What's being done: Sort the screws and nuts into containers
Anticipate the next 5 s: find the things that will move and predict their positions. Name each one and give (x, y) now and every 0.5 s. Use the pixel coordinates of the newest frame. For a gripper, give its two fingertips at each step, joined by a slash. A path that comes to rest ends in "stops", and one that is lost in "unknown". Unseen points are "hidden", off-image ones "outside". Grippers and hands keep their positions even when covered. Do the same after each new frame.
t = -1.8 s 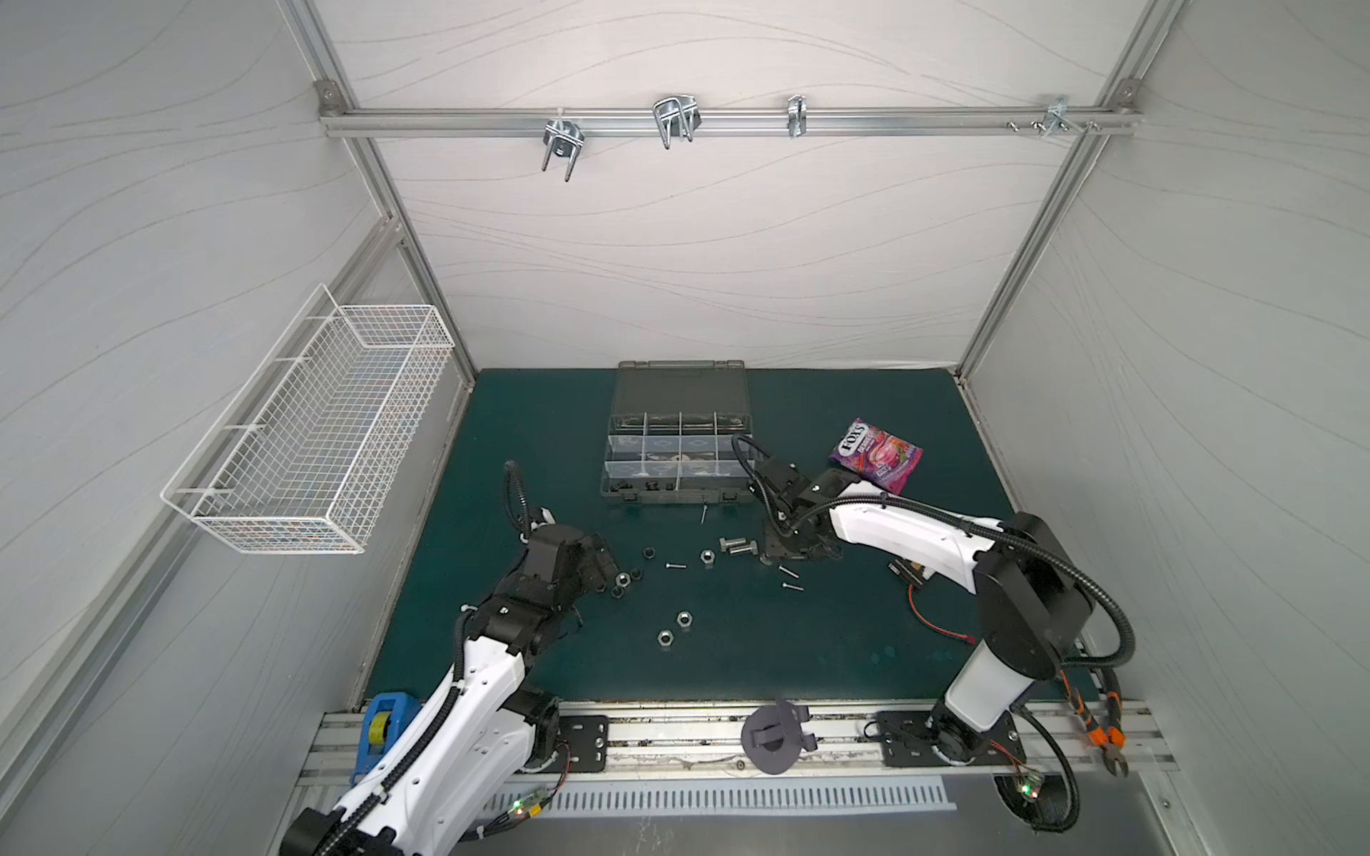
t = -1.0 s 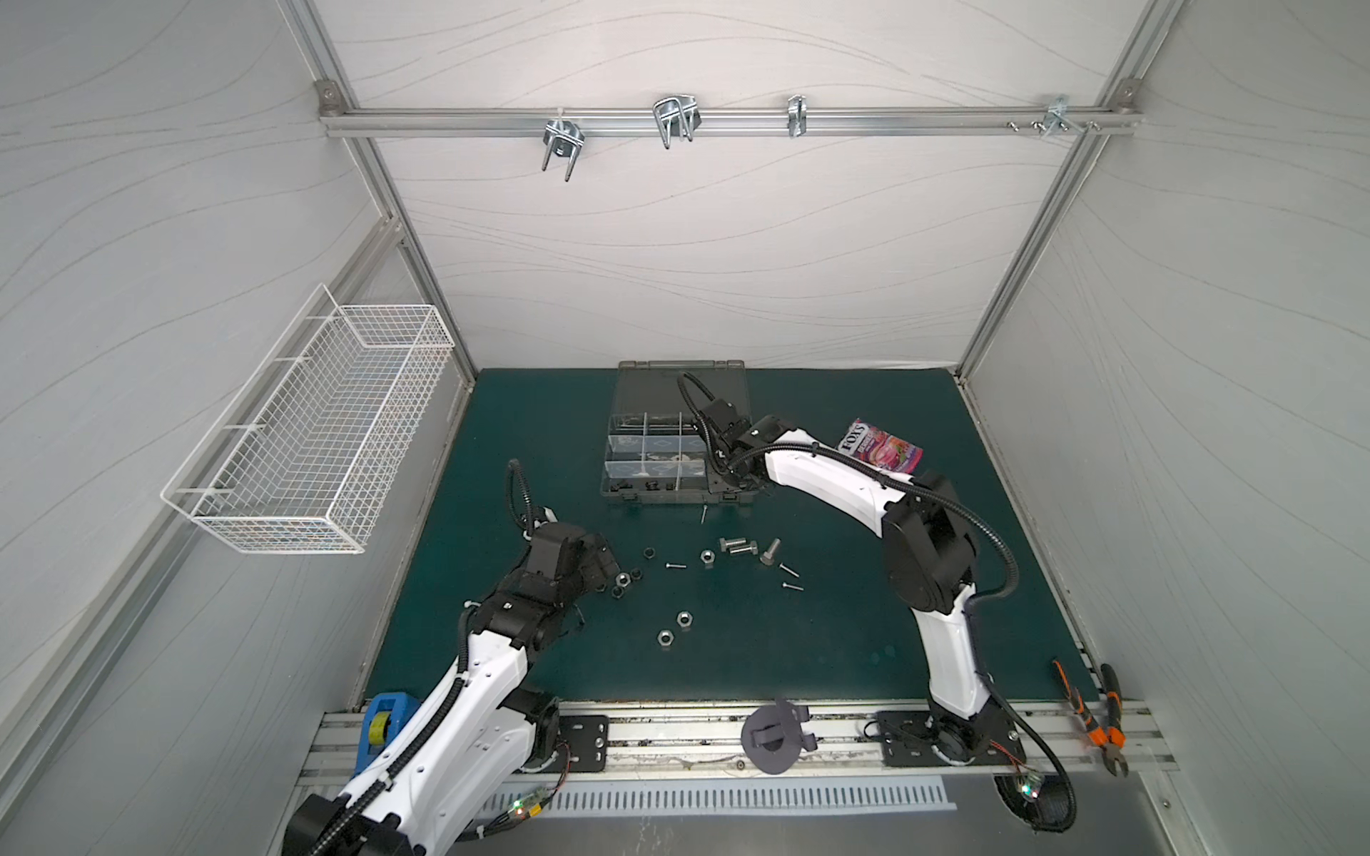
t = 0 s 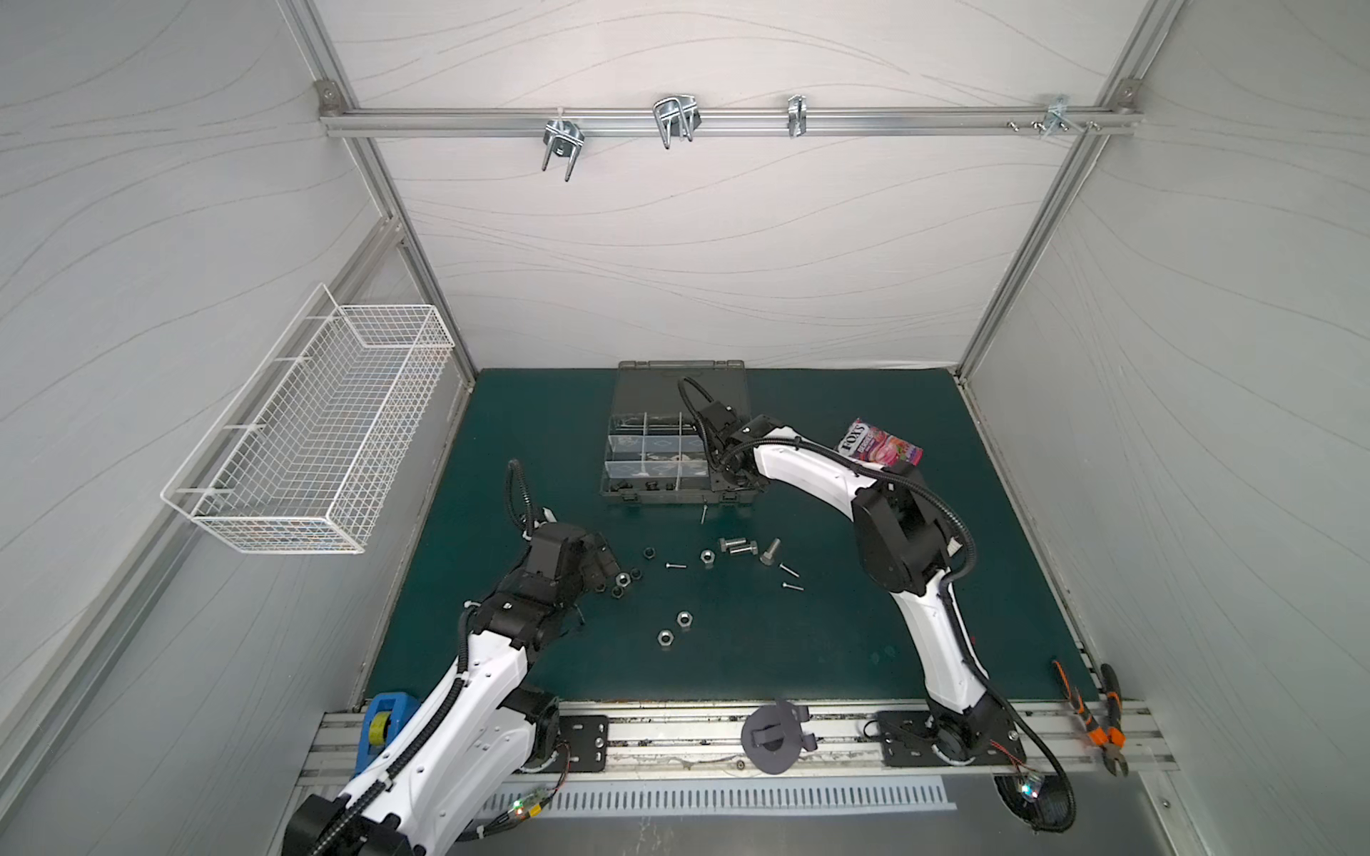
right gripper: (713, 479)/(717, 486) (711, 478)/(717, 488) (733, 499)/(739, 510) (752, 551)/(760, 564) (755, 562)/(763, 574) (751, 559)/(760, 569) stops

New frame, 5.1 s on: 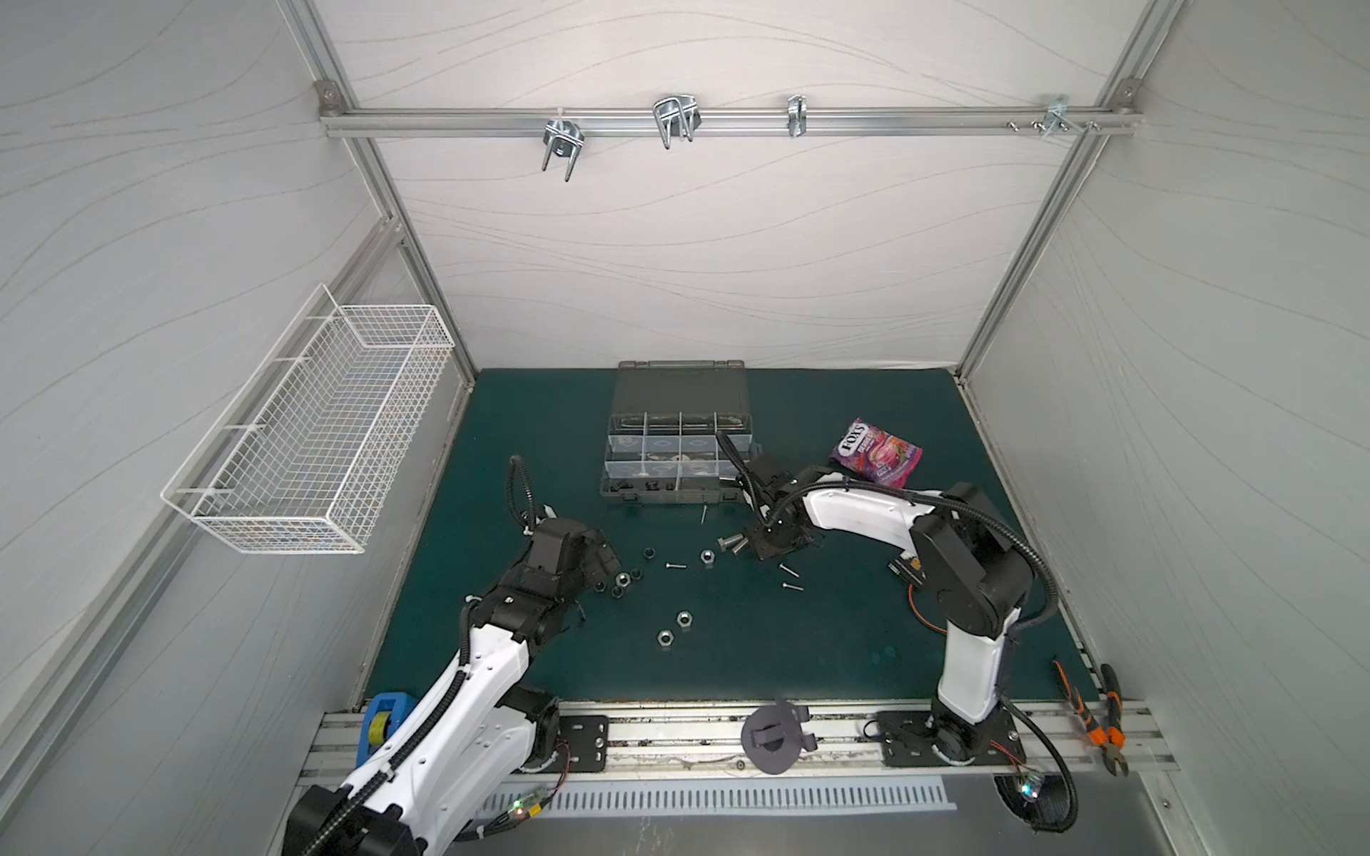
right gripper: (756, 554)/(760, 561) (749, 533)/(753, 539) (720, 502)/(724, 509) (700, 484)/(704, 490) (696, 481)/(700, 488) (700, 484)/(706, 494) (728, 522)/(736, 533) (736, 567)/(745, 578) (723, 569)/(732, 580) (725, 562)/(734, 572) (729, 557)/(736, 564)

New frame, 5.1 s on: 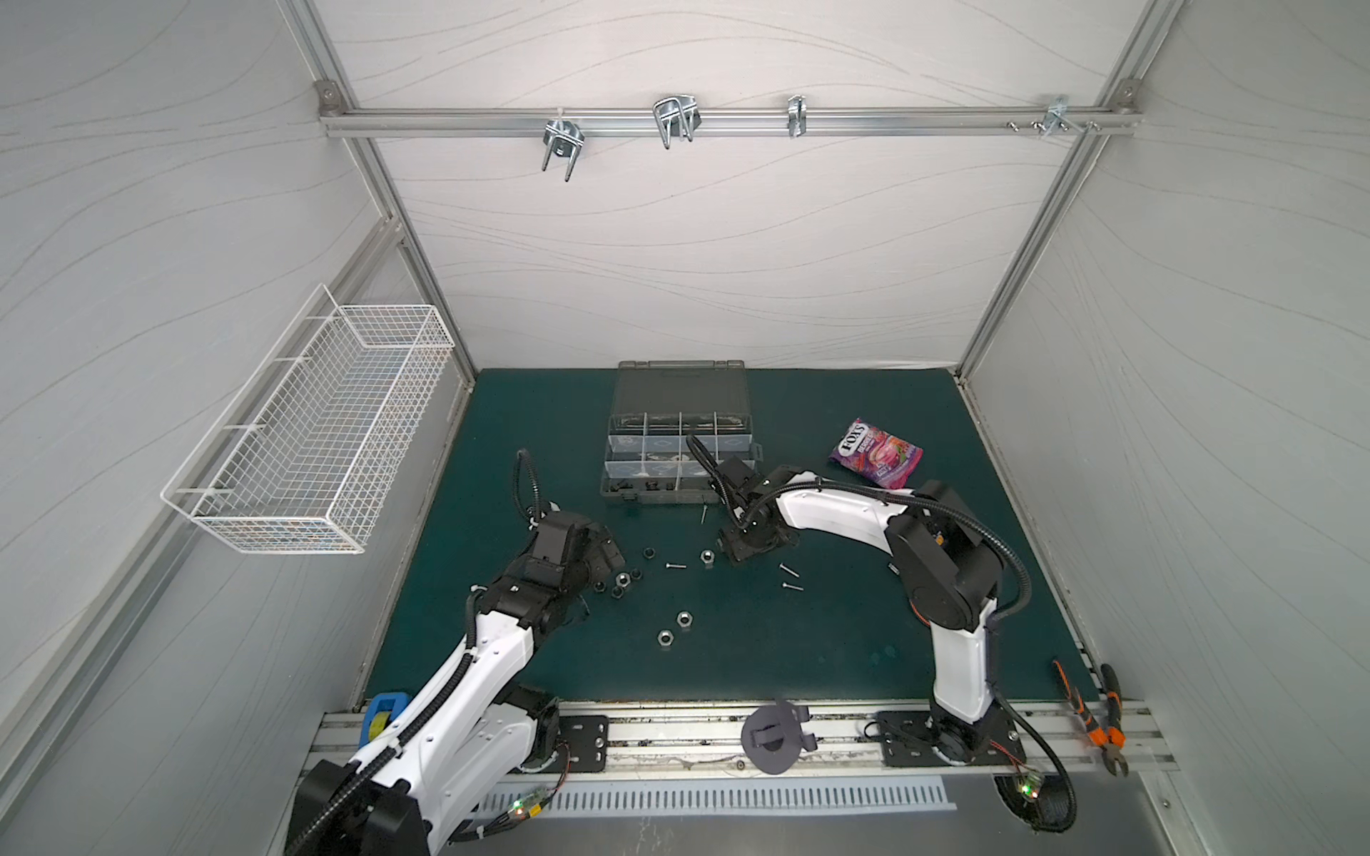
right gripper: (730, 556)/(736, 563) (730, 554)/(736, 561) (733, 540)/(738, 546) (721, 520)/(725, 526) (695, 496)/(700, 502) (685, 490)/(689, 496) (680, 487)/(686, 495) (679, 486)/(687, 496) (691, 498)/(700, 509) (711, 534)/(720, 545) (709, 546)/(718, 556)

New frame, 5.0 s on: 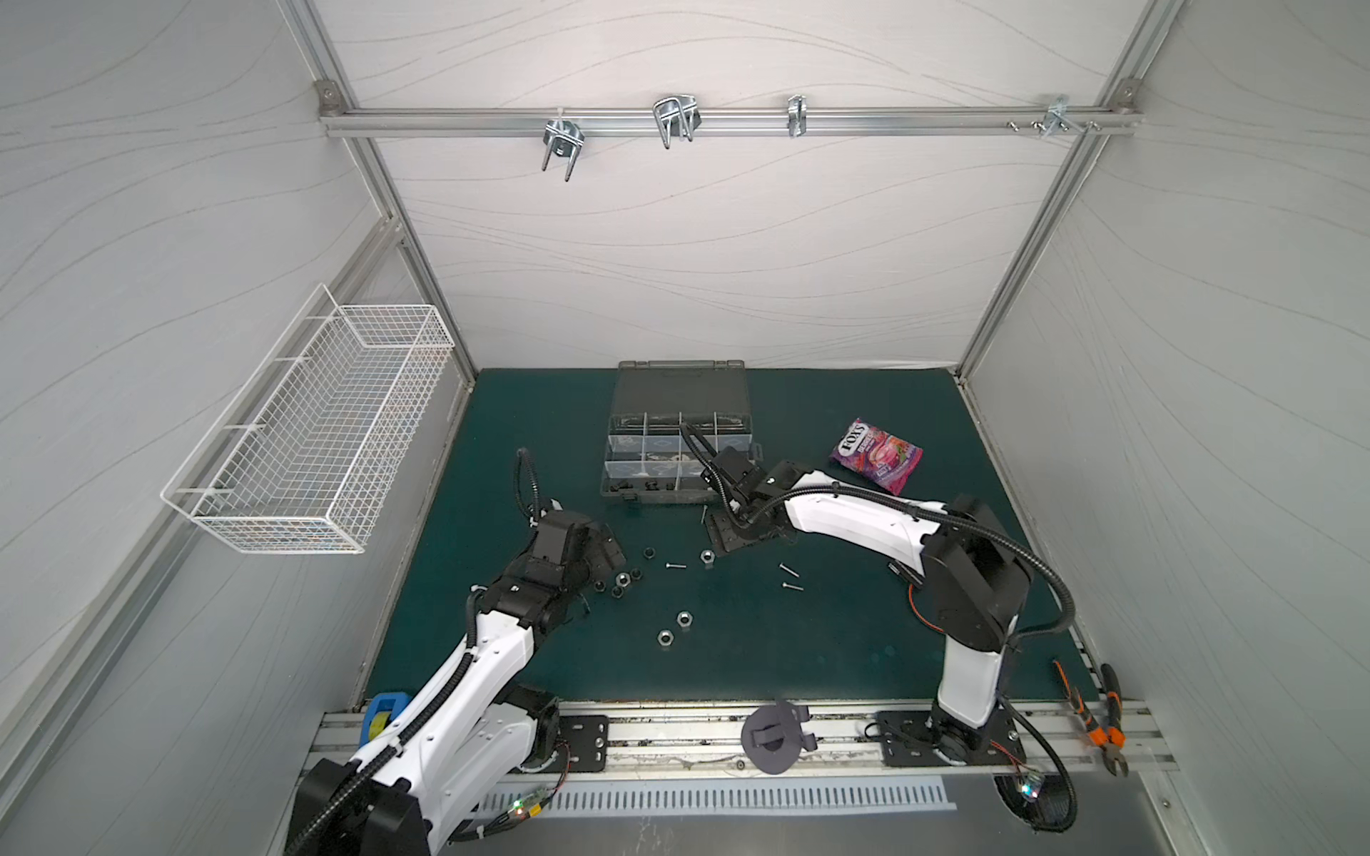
right gripper: (709, 546)/(717, 556) (706, 541)/(715, 552) (709, 541)/(715, 550) (713, 544)/(717, 550) (716, 545)/(720, 552) (713, 536)/(717, 542) (702, 505)/(706, 511) (687, 492)/(691, 499) (683, 486)/(687, 492) stops

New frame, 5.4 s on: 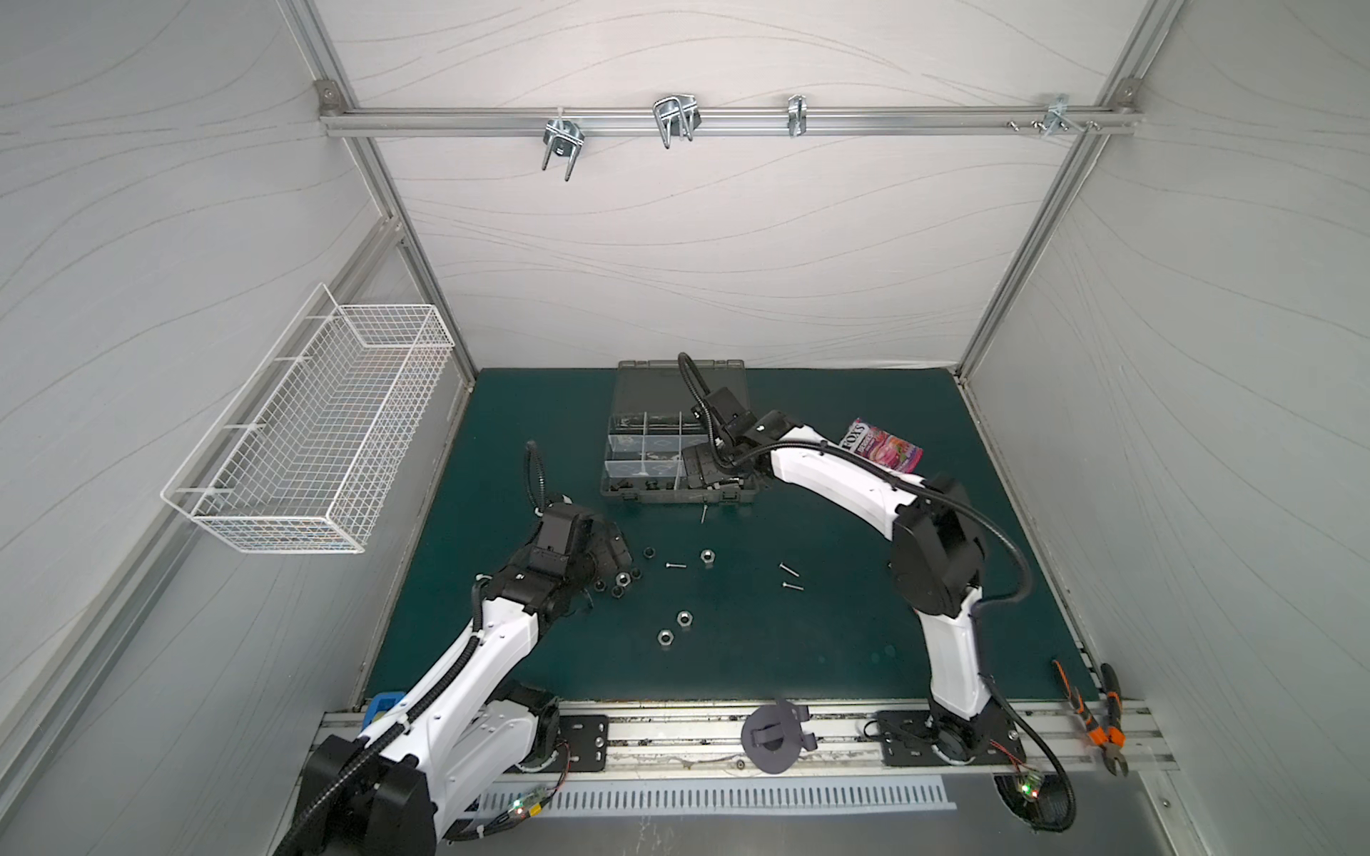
left gripper: (616, 574)/(634, 563) (648, 570)/(665, 564) (679, 566)/(696, 565) (695, 555)/(713, 556) (709, 544)/(726, 546) (715, 537)/(729, 539) (717, 536)/(725, 538) (716, 539)/(722, 541) (709, 547)/(715, 547) (699, 542)/(706, 542) (674, 520)/(680, 520)
right gripper: (685, 475)/(691, 488) (750, 491)/(762, 500) (815, 506)/(834, 511) (829, 509)/(849, 514) stops

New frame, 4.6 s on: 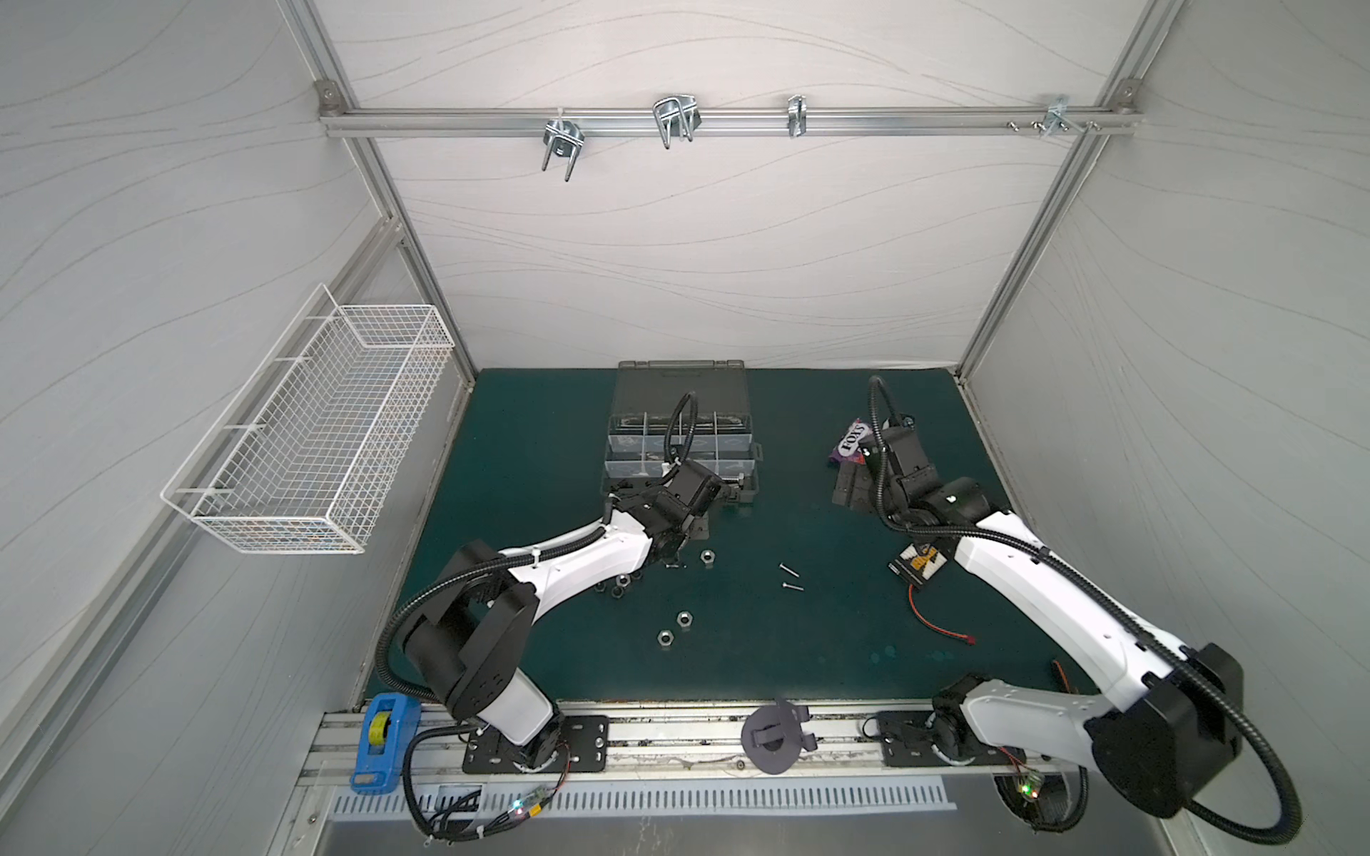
left gripper: (698, 539)/(704, 539) (668, 516)/(674, 516) (653, 481)/(659, 481) (645, 470)/(652, 470) (638, 458)/(644, 458) (635, 458)/(648, 458) (647, 495)/(665, 493) (662, 549)/(681, 550) (677, 586)/(693, 591) stops

